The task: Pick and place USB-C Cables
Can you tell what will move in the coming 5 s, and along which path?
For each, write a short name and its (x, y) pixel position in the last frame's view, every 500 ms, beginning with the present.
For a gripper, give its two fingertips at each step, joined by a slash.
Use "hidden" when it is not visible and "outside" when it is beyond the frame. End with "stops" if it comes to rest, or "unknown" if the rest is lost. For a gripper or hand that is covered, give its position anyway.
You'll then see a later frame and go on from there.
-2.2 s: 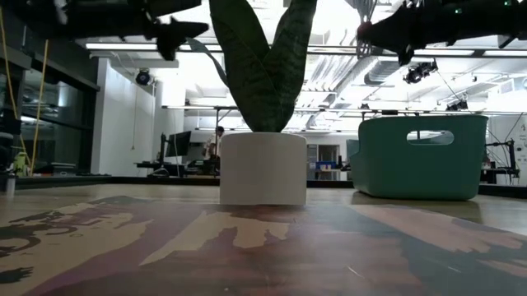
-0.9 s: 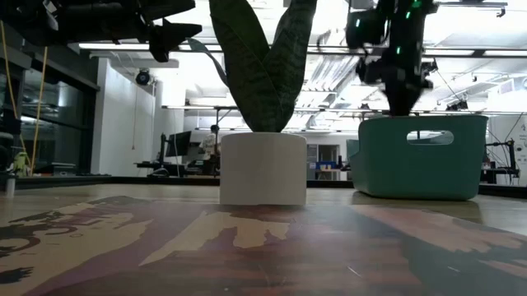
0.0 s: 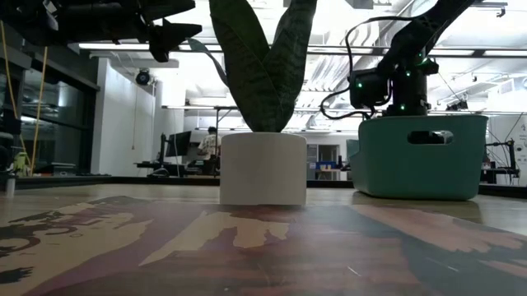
robot's right gripper: (408, 183)/(409, 183) (404, 182)/(409, 182) (402, 182)/(413, 181) (371, 116)/(380, 121) (371, 49)/(376, 62) (366, 42)/(370, 56) (353, 36)/(351, 49) (355, 16)/(347, 34) (354, 18)/(347, 35) outside/(353, 7) outside

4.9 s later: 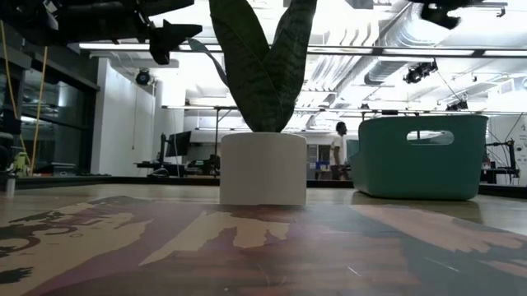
green coiled cable: hidden hidden hidden hidden hidden hidden hidden hidden hidden (377, 42) (385, 12)
robot's right gripper: outside outside outside outside outside outside outside outside (445, 41)/(444, 41) (367, 3)/(367, 4) outside

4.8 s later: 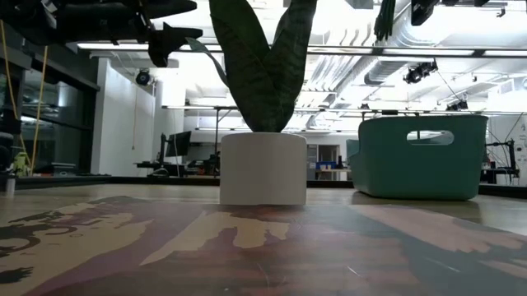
green coiled cable: (385, 12) (385, 12) (385, 49) hidden hidden hidden hidden hidden hidden hidden hidden
robot's right gripper: outside outside (379, 48)/(379, 48) (395, 119)/(395, 119) (414, 183)/(414, 183) (408, 187)/(411, 187) (406, 181)/(417, 180) (386, 120)/(396, 122) (351, 8)/(347, 28) outside/(346, 10) outside/(346, 10)

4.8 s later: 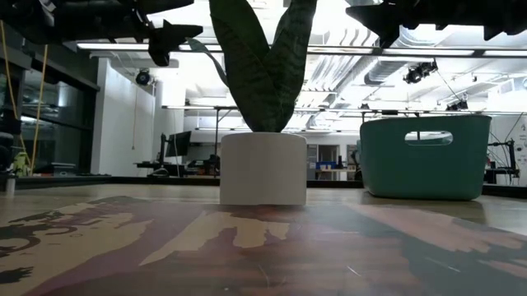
robot's left gripper: (202, 29)/(197, 7) (202, 29)/(197, 5) (193, 36)/(197, 10) (85, 68)/(98, 49) outside outside outside outside (4, 133)/(4, 133) (164, 6)/(164, 6) (218, 20)/(218, 20)
robot's right gripper: outside/(346, 10) outside/(346, 10) outside/(346, 11) outside/(346, 14) outside/(346, 16) outside/(346, 19) (356, 3)/(347, 26) (356, 5)/(347, 27) (356, 4)/(347, 27) (356, 4)/(347, 25) (356, 1)/(347, 22)

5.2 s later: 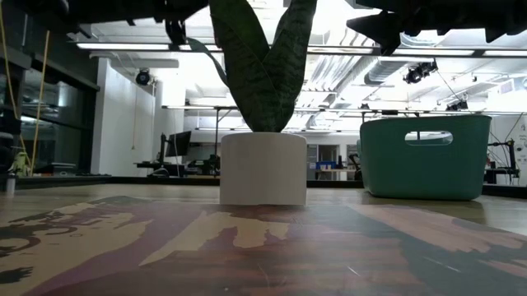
pink coiled cable: hidden hidden hidden (320, 30) (326, 24) (326, 27) (326, 28) (343, 27) (357, 22) (365, 17) (364, 29)
robot's left gripper: outside outside (266, 19)/(266, 19) (317, 18)/(317, 18) (322, 8)/(322, 8) (323, 8)/(323, 8) (323, 15)/(323, 13) (295, 25)/(298, 14) (224, 18)/(222, 4) (199, 17)/(195, 2) (199, 17)/(195, 2)
robot's right gripper: (356, 0)/(346, 21) (356, 2)/(347, 23) (333, 15)/(330, 32) (324, 21)/(324, 37) (326, 15)/(323, 33) (308, 20)/(306, 38) (314, 32)/(314, 35) (329, 32)/(329, 33) (351, 21)/(351, 21) (355, 15)/(354, 15) (353, 40)/(353, 40)

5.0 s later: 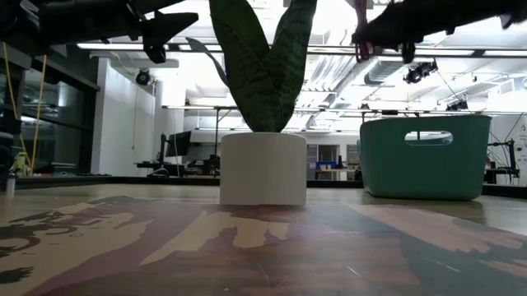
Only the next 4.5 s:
pink coiled cable: (362, 26) (383, 69) hidden hidden hidden hidden hidden hidden hidden hidden
robot's right gripper: (352, 36)/(352, 36) (384, 63)/(384, 63) (417, 154)/(418, 154) (419, 175)/(420, 175) (416, 174)/(421, 175) (413, 173)/(423, 175) (392, 125)/(405, 127) (367, 56)/(374, 65) outside outside

